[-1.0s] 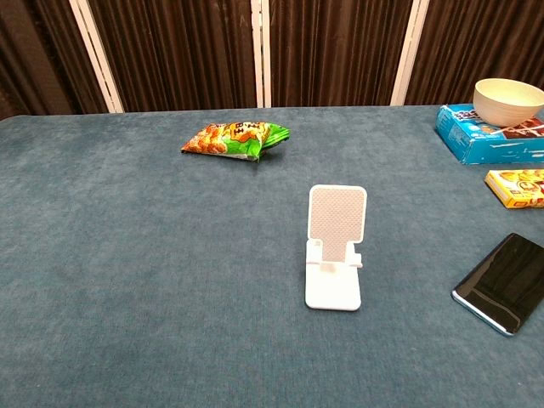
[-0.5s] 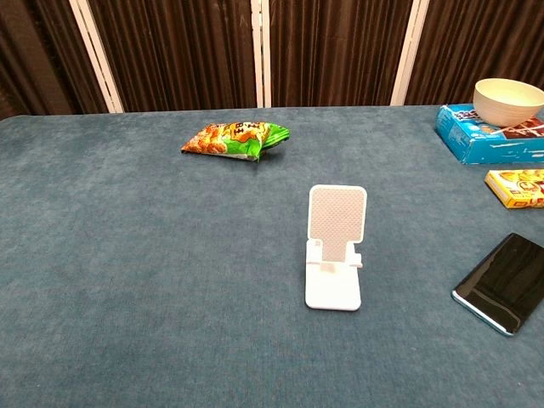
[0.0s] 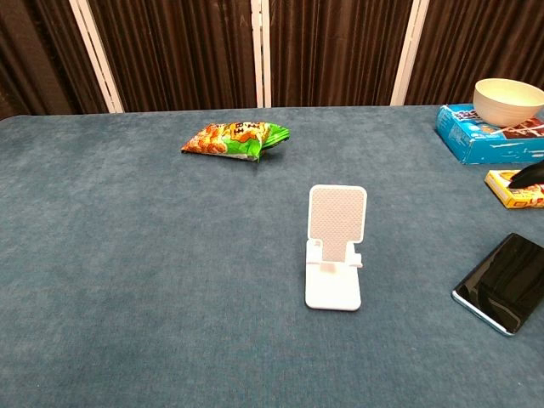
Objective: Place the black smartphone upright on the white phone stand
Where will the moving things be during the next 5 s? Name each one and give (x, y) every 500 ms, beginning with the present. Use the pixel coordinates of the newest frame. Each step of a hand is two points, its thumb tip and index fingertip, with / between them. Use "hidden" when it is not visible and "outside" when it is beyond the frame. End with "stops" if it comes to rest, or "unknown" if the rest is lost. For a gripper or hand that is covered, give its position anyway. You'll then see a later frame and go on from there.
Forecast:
black smartphone: (511, 280) (511, 280) (511, 280) (511, 277) (518, 236) (510, 132) (431, 126) (358, 143) (337, 159) (347, 180) (350, 192)
white robot hand with black fingers: (542, 238)/(525, 170) (542, 310)/(451, 229) (542, 299)/(451, 234) (542, 294)/(467, 229) (542, 247)/(488, 189) (541, 149)/(474, 51) (462, 136)/(368, 66) (389, 149)/(272, 103) (368, 166)/(248, 130) (377, 189)/(260, 159) (382, 202)/(267, 175)

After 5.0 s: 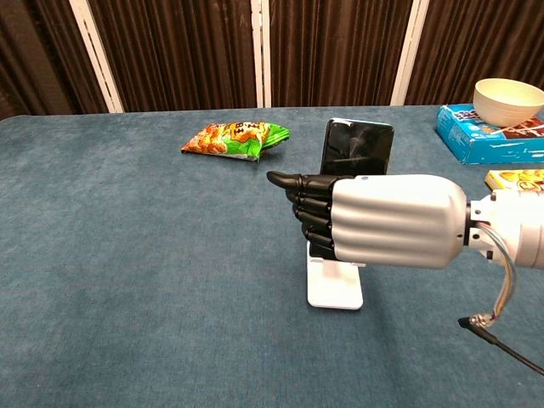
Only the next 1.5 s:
white robot hand with black fingers: (382, 202)/(267, 175) (387, 204)/(269, 171) (412, 157)/(299, 92) (506, 100)/(457, 26)

